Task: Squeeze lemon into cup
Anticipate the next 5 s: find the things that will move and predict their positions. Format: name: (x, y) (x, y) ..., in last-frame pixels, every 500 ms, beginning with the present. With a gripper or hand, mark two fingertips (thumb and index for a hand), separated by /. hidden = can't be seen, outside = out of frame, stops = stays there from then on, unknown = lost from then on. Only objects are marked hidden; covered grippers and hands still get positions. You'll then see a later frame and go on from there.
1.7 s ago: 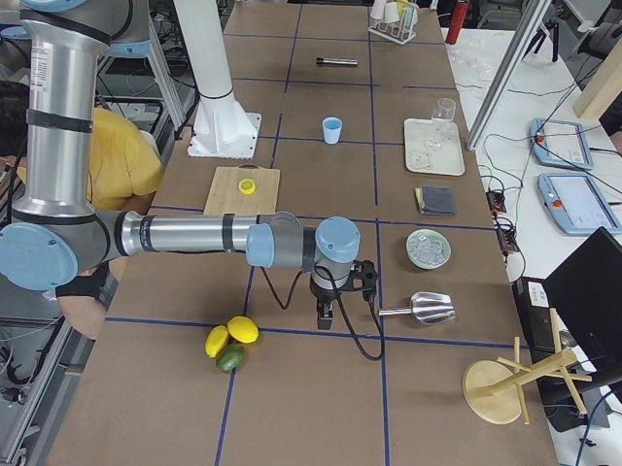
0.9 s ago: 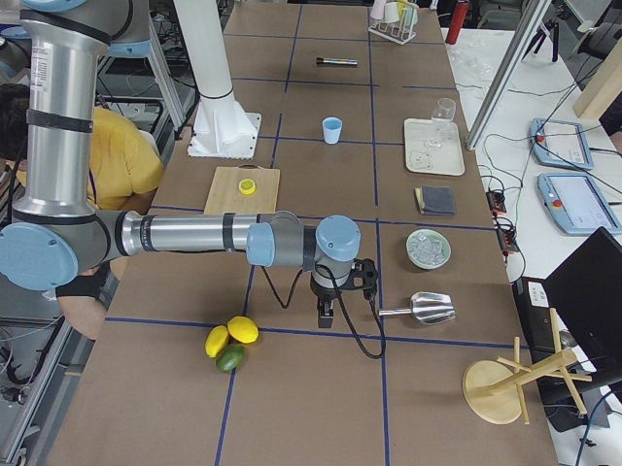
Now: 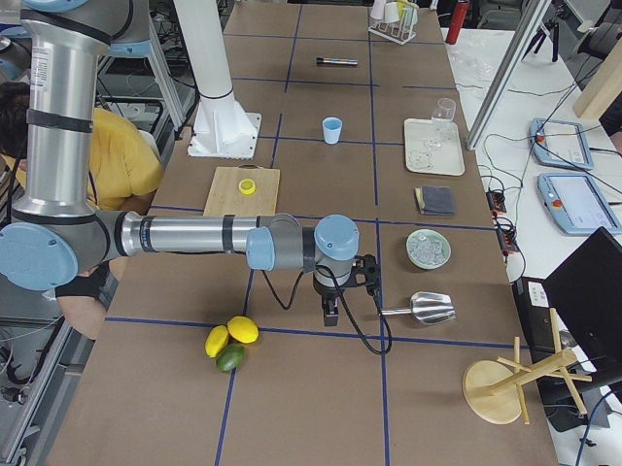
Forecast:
hand on the left: outside outside outside outside outside outside (81, 253)/(78, 259) (81, 250)/(77, 257) (81, 244)/(77, 253) (78, 241)/(74, 250) (74, 238)/(69, 246)
robot's right gripper: (325, 286)/(328, 319) (325, 279)/(330, 311) (328, 267)/(336, 297) (319, 222)/(323, 249) (291, 181)/(291, 205) (266, 171)/(262, 192) (247, 174)/(243, 194) stops

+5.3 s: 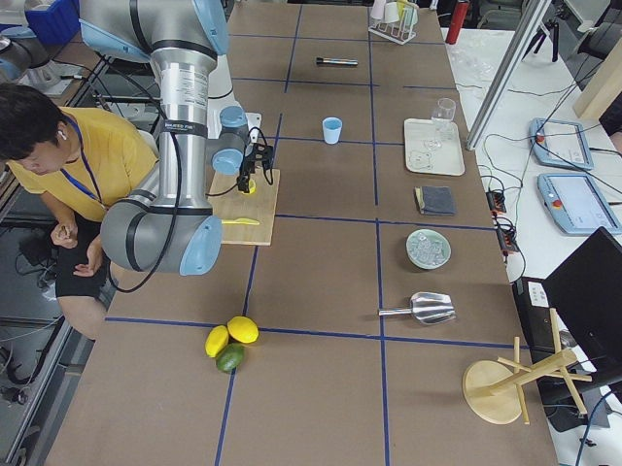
yellow lemon slice: (247, 184) (247, 184) (247, 184) (247, 184) (248, 183) (259, 172) (270, 160) (283, 146) (312, 121) (323, 115) (327, 116)
hand on the left: (72, 236)/(67, 244) (70, 234)/(69, 242) (72, 237)/(70, 245) (74, 241)/(72, 248) (76, 245)/(74, 251) (77, 246)/(75, 253) (79, 248)/(77, 256) (82, 246)/(80, 253) (94, 218)/(93, 225) (99, 211)/(98, 218) (101, 213)/(100, 220)
hand on the right: (84, 264)/(74, 272) (83, 263)/(73, 271) (83, 263)/(73, 271) (83, 264)/(74, 270) (83, 264)/(74, 270) (84, 262)/(75, 269) (85, 261)/(76, 267) (87, 256)/(78, 263) (97, 234)/(87, 240) (101, 224)/(91, 230) (103, 218)/(92, 225)
robot's right gripper: (252, 174)/(247, 192) (253, 178)/(248, 195) (252, 181)/(248, 194) (252, 182)/(248, 194) (252, 180)/(248, 191) (250, 179)/(248, 187) (260, 170)/(257, 179) (286, 144)/(283, 153) (315, 118)/(312, 126) (331, 110)/(327, 119) (332, 115)/(328, 123)

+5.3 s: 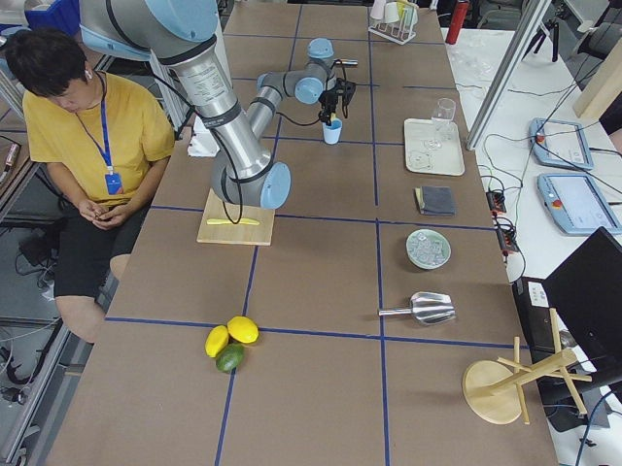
hand on the right: (104, 216)/(93, 222) (104, 215)/(95, 222) (105, 215)/(97, 222) (105, 215)/(98, 221) (104, 215)/(98, 222) (102, 215)/(98, 223) (106, 214)/(101, 222) (108, 211)/(103, 219) (109, 208)/(105, 215) (110, 205)/(105, 212) (106, 203)/(101, 211)
robot's left gripper: outside/(340, 3) outside/(340, 2) outside/(340, 2) outside/(340, 2) (345, 1)/(342, 7) (344, 21)/(342, 28) (345, 37)/(343, 44) (347, 52)/(346, 59) (348, 58)/(347, 67) (348, 63)/(347, 66) (351, 60)/(350, 63)
robot's right gripper: (332, 117)/(328, 125) (332, 117)/(328, 125) (333, 116)/(328, 126) (333, 112)/(326, 127) (332, 111)/(324, 126) (330, 124)/(324, 143) (330, 137)/(325, 157) (331, 143)/(327, 163) stops

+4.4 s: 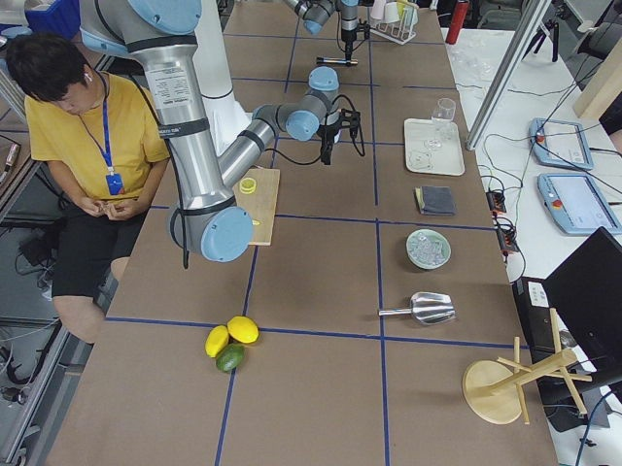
steel muddler with black tip: (336, 61) (339, 58) (341, 59) (341, 65) (343, 70) (347, 75) (347, 82) (345, 90) (342, 99) (340, 104) (339, 109)
robot's left gripper: (348, 62)/(347, 66) (350, 61)/(350, 64) (355, 56)/(353, 59) (352, 70)/(349, 72) (360, 62)/(356, 64) (365, 63)/(361, 65) (355, 68)/(352, 71) (353, 80)/(351, 84) (353, 86)/(351, 90) (350, 95)/(348, 99) (348, 100)/(346, 104)
robot's right gripper: (331, 144)/(327, 164) (330, 143)/(326, 163) (329, 146)/(325, 166) (331, 158)/(328, 178) (334, 167)/(331, 188) stops

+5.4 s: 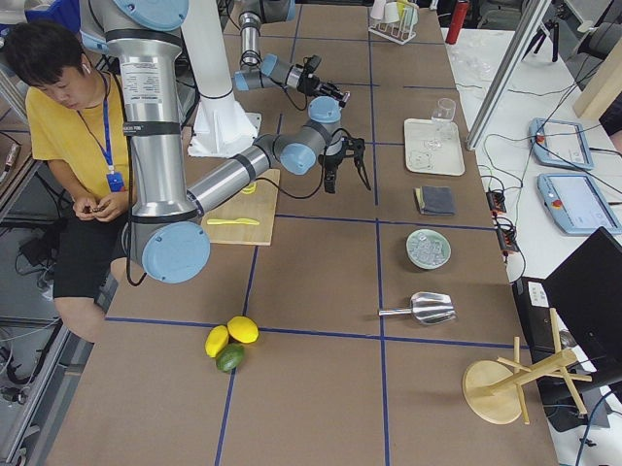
steel muddler with black tip: (337, 114) (339, 98) (341, 85) (346, 79) (350, 73) (348, 61) (343, 47) (343, 51) (342, 55) stops
hand on the left: (93, 209)/(90, 218) (94, 210)/(92, 220) (93, 214)/(91, 223) (87, 223)/(85, 232) (81, 232)/(79, 241) (78, 235)/(77, 244) (78, 235)/(77, 244) (77, 229)/(75, 238) (76, 223)/(73, 231) (77, 218)/(73, 226) (88, 218)/(84, 228)
hand on the right: (98, 206)/(93, 215) (99, 206)/(95, 216) (101, 208)/(96, 218) (102, 214)/(97, 222) (104, 219)/(98, 226) stops
robot's left gripper: (348, 100)/(346, 104) (348, 95)/(346, 99) (354, 67)/(351, 71) (362, 68)/(358, 72) (364, 66)/(360, 70) (365, 56)/(362, 60) (357, 49)/(355, 52) (352, 58)/(352, 61) stops

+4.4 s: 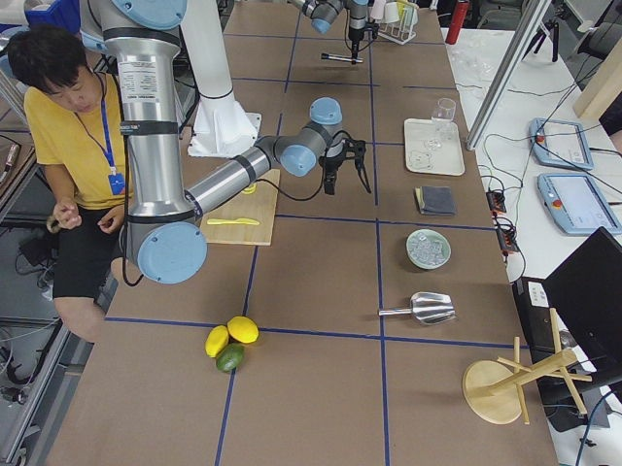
hand on the left: (76, 217)/(71, 226) (87, 218)/(83, 228) (98, 219)/(94, 229) (104, 219)/(100, 230) (104, 218)/(99, 230) outside outside outside outside outside outside
robot's left gripper: (353, 61)/(353, 64) (352, 62)/(352, 65) (351, 63)/(351, 66) (351, 63)/(351, 66) (352, 61)/(351, 67) (365, 38)/(364, 44) (372, 0)/(368, 8) outside outside outside outside
robot's right gripper: (334, 171)/(331, 193) (334, 171)/(331, 193) (334, 170)/(331, 193) (334, 169)/(331, 192) (334, 168)/(331, 190) (339, 178)/(336, 201) (346, 210)/(348, 236) (344, 264)/(351, 294) (327, 295)/(331, 328) stops

